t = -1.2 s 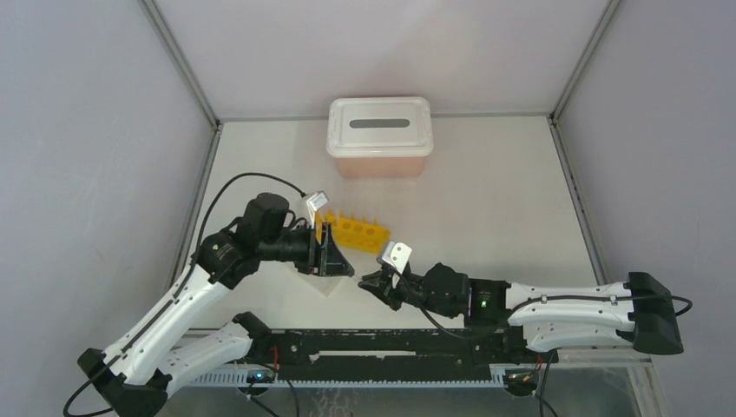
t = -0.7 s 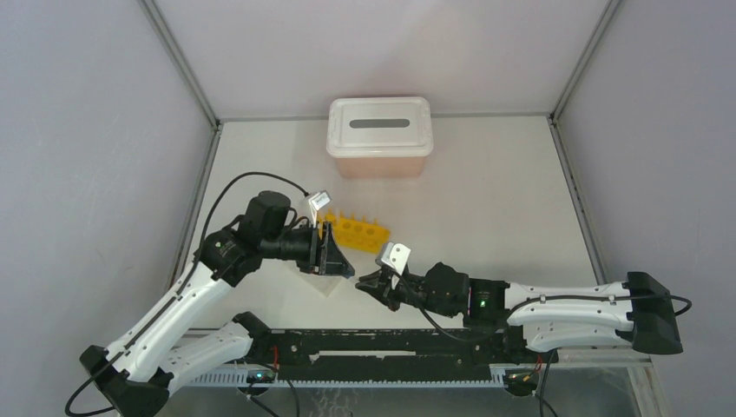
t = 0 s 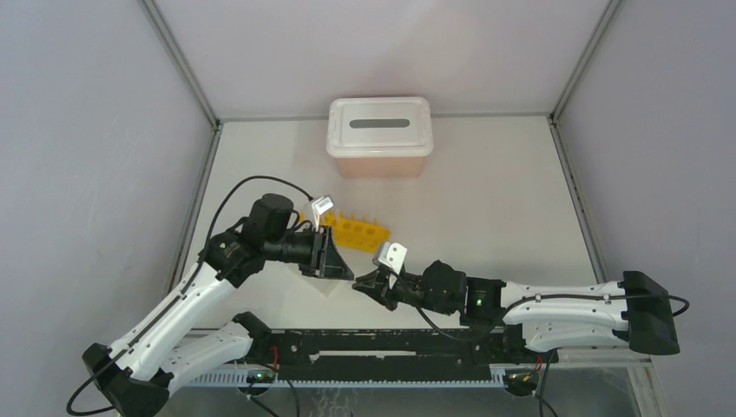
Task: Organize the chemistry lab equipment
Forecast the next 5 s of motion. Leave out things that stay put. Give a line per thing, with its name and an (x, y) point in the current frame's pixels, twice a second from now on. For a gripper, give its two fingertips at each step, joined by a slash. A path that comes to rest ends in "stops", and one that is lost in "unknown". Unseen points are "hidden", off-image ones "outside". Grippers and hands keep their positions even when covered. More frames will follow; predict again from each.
robot's left gripper: (348, 274)/(353, 275) (350, 277)/(352, 277) (350, 275)/(351, 276) (345, 271)/(347, 271) (322, 247)/(324, 247) (302, 241)/(304, 241) (300, 245)/(303, 245) stops
robot's right gripper: (355, 281)/(355, 281) (354, 281)/(354, 281) (352, 284)/(355, 277) (352, 287)/(357, 273) (361, 282)/(369, 267) (373, 272)/(384, 259) (379, 269)/(390, 258) stops

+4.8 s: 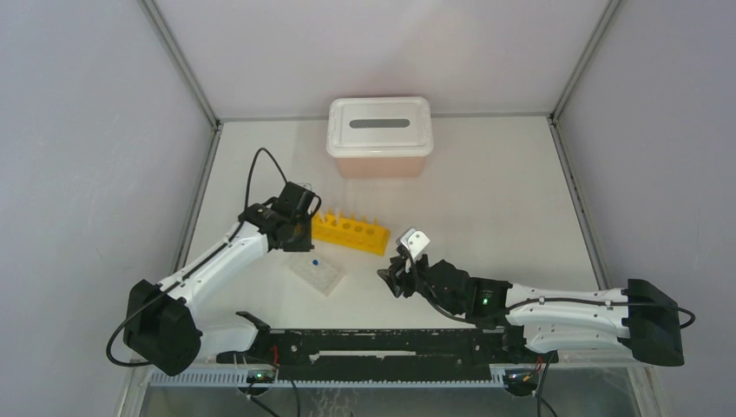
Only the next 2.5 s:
robot's left gripper: (303, 247)/(306, 247) (304, 249)/(307, 249) (301, 254)/(309, 254) (296, 252)/(310, 252) (240, 179)/(270, 168) (194, 182)/(222, 158)
robot's right gripper: (379, 270)/(390, 259) (379, 271)/(390, 261) (380, 271)/(390, 261) (381, 269)/(392, 259) (403, 202)/(419, 197) (469, 170)/(487, 173)

